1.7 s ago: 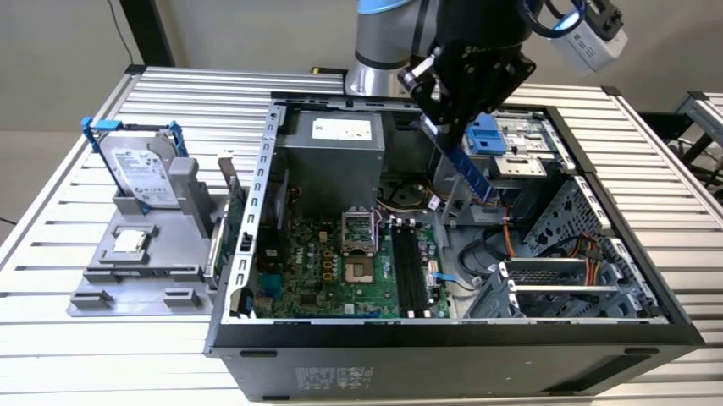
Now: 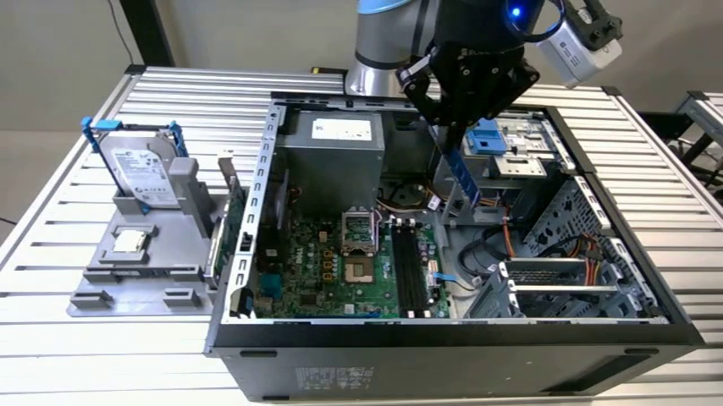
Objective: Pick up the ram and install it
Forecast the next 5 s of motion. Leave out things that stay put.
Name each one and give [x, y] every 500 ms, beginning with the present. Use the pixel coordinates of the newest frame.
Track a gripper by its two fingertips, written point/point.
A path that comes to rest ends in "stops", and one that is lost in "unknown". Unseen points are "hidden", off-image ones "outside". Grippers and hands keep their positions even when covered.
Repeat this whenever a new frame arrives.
blue RAM stick: [454, 164] [453, 165] [453, 166] [452, 167] [451, 169] [450, 174] [448, 177] [447, 181] stops
gripper: [447, 147]/[447, 147] [447, 148]/[447, 148] [446, 150]/[446, 150] [445, 153]/[445, 153] [444, 156]/[444, 156] [443, 159]/[443, 159] [442, 162]/[442, 162] [442, 165]/[442, 165] stops

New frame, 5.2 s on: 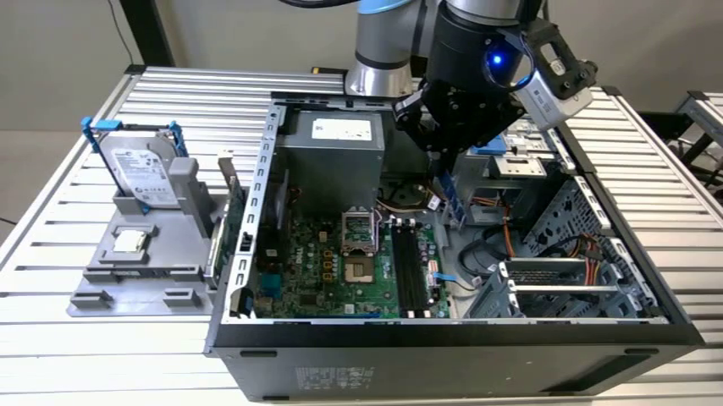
blue RAM stick: [446, 185] [445, 186] [444, 188] [443, 193] [441, 198] [439, 202] [438, 206] [436, 211] [436, 214] stops
gripper: [441, 170]/[441, 170] [440, 171]/[440, 171] [439, 173]/[439, 173] [438, 178]/[438, 178] [437, 183]/[437, 183] [436, 187]/[436, 187] [434, 192]/[434, 192] [433, 197]/[433, 197] [434, 200]/[434, 200] [435, 202]/[435, 202] [434, 206]/[434, 206]

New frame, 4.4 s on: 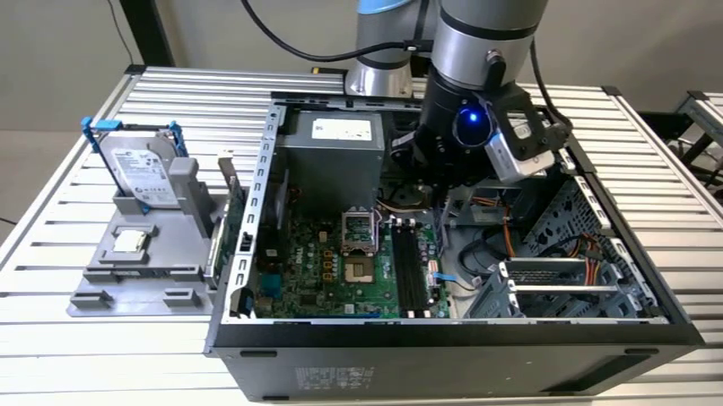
blue RAM stick: [436, 215] [436, 218] [435, 221] [434, 223] [434, 226] [433, 231] [432, 235] [431, 238] [429, 242] [428, 246] [427, 249]
gripper: [435, 201]/[435, 201] [434, 205]/[434, 205] [433, 208]/[433, 208] [433, 209]/[433, 209] [432, 213]/[432, 213] [431, 219]/[431, 219] [430, 225]/[430, 225] [429, 229]/[429, 229] [427, 233]/[427, 233] [426, 236]/[426, 236] [426, 239]/[426, 239]

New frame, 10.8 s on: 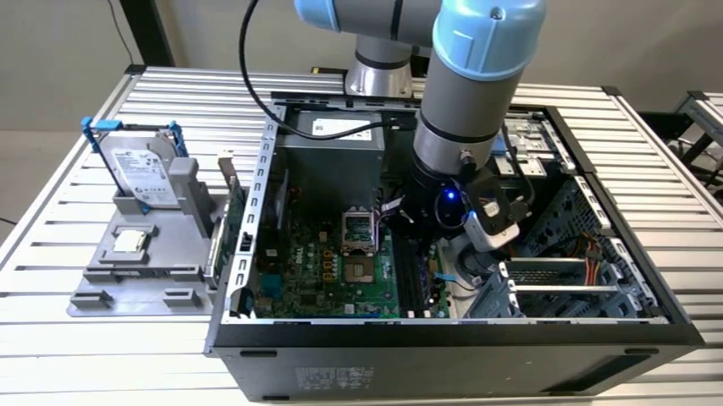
gripper: [420, 251]/[420, 251] [420, 251]/[420, 251] [420, 252]/[420, 252] [419, 253]/[419, 253] [418, 254]/[418, 254] [418, 254]/[418, 254] [449, 249]/[388, 249] [451, 246]/[389, 245] [454, 237]/[391, 237] [452, 235]/[394, 235] [422, 240]/[422, 240]

